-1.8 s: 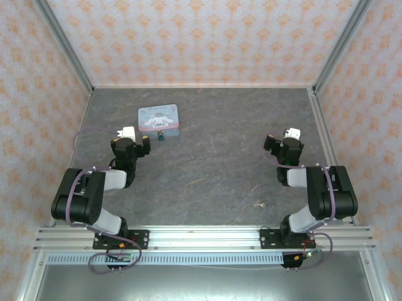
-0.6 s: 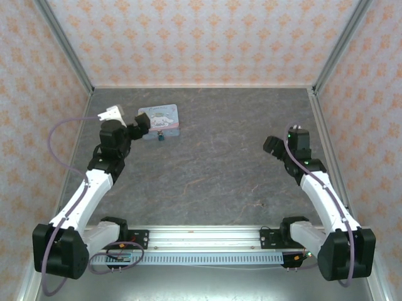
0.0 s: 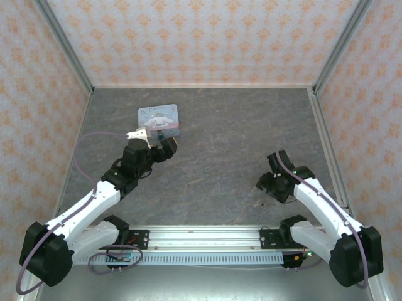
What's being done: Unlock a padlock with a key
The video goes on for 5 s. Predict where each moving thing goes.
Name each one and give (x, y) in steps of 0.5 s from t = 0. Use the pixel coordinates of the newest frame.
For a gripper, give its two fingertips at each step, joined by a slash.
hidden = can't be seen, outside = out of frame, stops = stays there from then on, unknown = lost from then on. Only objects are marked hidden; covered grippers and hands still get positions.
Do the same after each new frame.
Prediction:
small silver key: (259, 205) (259, 205) (259, 205) (259, 205) (256, 200) (249, 180) (240, 146) (229, 126) (223, 126) stops
robot's left gripper: (154, 146)/(173, 140) (154, 143)/(173, 139) (153, 143)/(173, 138) (153, 142)/(174, 137) (152, 142)/(172, 137) (169, 148)/(183, 135) (199, 137)/(203, 122) (221, 124)/(221, 108) (227, 125)/(227, 109) stops
robot's right gripper: (260, 188)/(273, 193) (262, 200)/(269, 204) (262, 203)/(268, 206) (262, 203)/(263, 204) (261, 202)/(261, 202) (246, 172)/(246, 172) (239, 144)/(239, 144) (229, 120)/(229, 120) (220, 123)/(220, 123) (223, 124)/(223, 124) (226, 126)/(226, 126)

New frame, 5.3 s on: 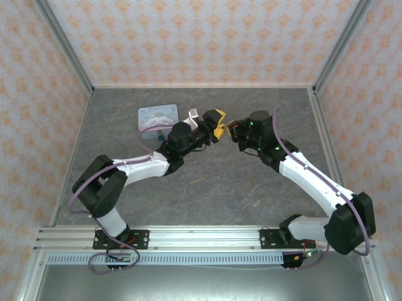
small silver key: (224, 127) (222, 126) (221, 125) (219, 124) (221, 127) (223, 129) (224, 129) (225, 129) (232, 135) (236, 139) (239, 141)
robot's left gripper: (225, 125)/(226, 114) (225, 125)/(226, 119) (225, 123)/(225, 123) (219, 120)/(219, 120) (222, 121)/(222, 121) (224, 123)/(224, 123) (225, 123)/(225, 123) (224, 122)/(226, 122) (182, 107)/(200, 105) (171, 111)/(190, 111) (172, 115)/(191, 117)
robot's right gripper: (227, 127)/(227, 127) (227, 127)/(227, 127) (228, 126)/(228, 126) (239, 131)/(243, 135) (235, 133)/(238, 130) (224, 132)/(226, 129) (223, 131)/(224, 130) (223, 130)/(224, 130) (234, 138)/(234, 138) (240, 144)/(240, 144) (242, 146)/(242, 146)

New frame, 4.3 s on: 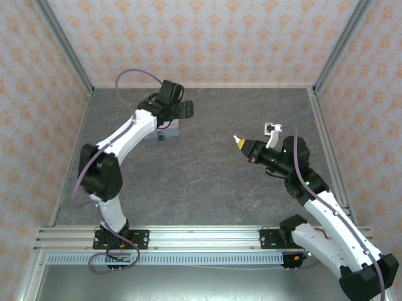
small silver key: (236, 138) (238, 140) (240, 142) (243, 144) (246, 146) (250, 147) (238, 146) (225, 145) stops
light blue cartoon tin box: (159, 121) (163, 125) (166, 129) (172, 133) (188, 140) (204, 147) (210, 149) (210, 148) (211, 147) stops
small blue padlock: (161, 136) (163, 140) (164, 143) (169, 147) (184, 154) (198, 160) (205, 163) (206, 164) hidden hidden hidden
robot's left gripper: (169, 109)/(189, 108) (172, 112)/(191, 114) (172, 119)/(191, 121) (189, 134)/(207, 138) (215, 148)/(233, 154) (220, 148)/(240, 154) (184, 147)/(204, 149) (190, 164)/(207, 165) (200, 165)/(213, 166) (207, 164)/(215, 165) (209, 164)/(216, 163)
robot's right gripper: (239, 142)/(239, 142) (241, 145)/(241, 145) (243, 146)/(243, 146) (246, 149)/(246, 149) (260, 147)/(260, 147) (262, 147)/(262, 147) (238, 149)/(238, 149) (223, 144)/(223, 144) stops

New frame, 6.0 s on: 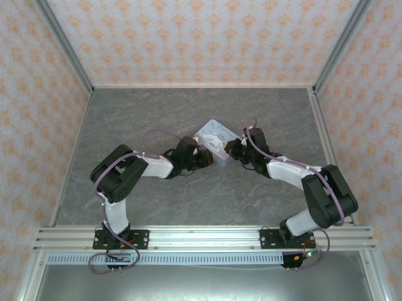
small silver key: (222, 145) (223, 147) (224, 148) (224, 148) (224, 148) (224, 148) (224, 148) (225, 147) (232, 145) (236, 165) (234, 168)
light blue cartoon tin box: (217, 142) (218, 142) (219, 142) (219, 142) (220, 140) (221, 140) (222, 139) (224, 139) (226, 142) stops
robot's left gripper: (209, 160)/(214, 158) (203, 154)/(213, 153) (202, 152)/(212, 154) (203, 153)/(212, 155) (207, 151)/(214, 154) (211, 152)/(216, 154) (213, 152)/(217, 153) (216, 153)/(219, 154) (218, 157)/(221, 158) (219, 158)/(221, 158) (222, 159)/(224, 158)
robot's right gripper: (224, 147)/(225, 147) (226, 150)/(226, 150) (226, 150)/(226, 150) (226, 149)/(226, 150) (226, 149)/(226, 149) (226, 149)/(226, 149) (226, 149)/(226, 149) (226, 149)/(226, 149) (234, 147)/(234, 147) (238, 168)/(238, 168) (236, 170)/(236, 170)

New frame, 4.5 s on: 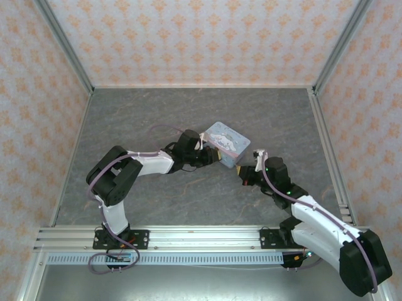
small silver key: (236, 165) (234, 168) (231, 168) (229, 166) (228, 165) (227, 164) (227, 164) (226, 163) (224, 161) (223, 159) (221, 157)
robot's right gripper: (238, 168)/(238, 168) (236, 170)/(236, 170) (231, 169)/(231, 169) (231, 166)/(231, 166) (230, 165)/(230, 165) (229, 165)/(229, 165) (228, 164)/(228, 164) (227, 163)/(227, 162) (226, 161)/(226, 161) (223, 159)/(223, 159) (222, 156)/(222, 156)

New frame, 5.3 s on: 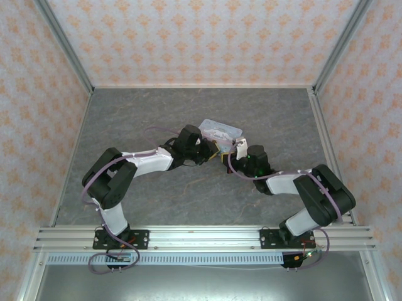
robot's left gripper: (218, 153)/(220, 152) (219, 152)/(220, 151) (218, 160)/(222, 156) (209, 160)/(217, 152) (209, 159)/(214, 152) (214, 159)/(218, 154) (216, 158)/(219, 154) (218, 157)/(218, 156) (217, 156)/(217, 156) stops
robot's right gripper: (221, 155)/(221, 155) (221, 154)/(221, 154) (222, 161)/(222, 161) (221, 162)/(221, 162) (219, 162)/(220, 162) (218, 160)/(218, 160) (218, 161)/(218, 161) (218, 158)/(223, 160) (226, 155)/(236, 149) (226, 171)/(232, 158) (227, 168)/(231, 155)

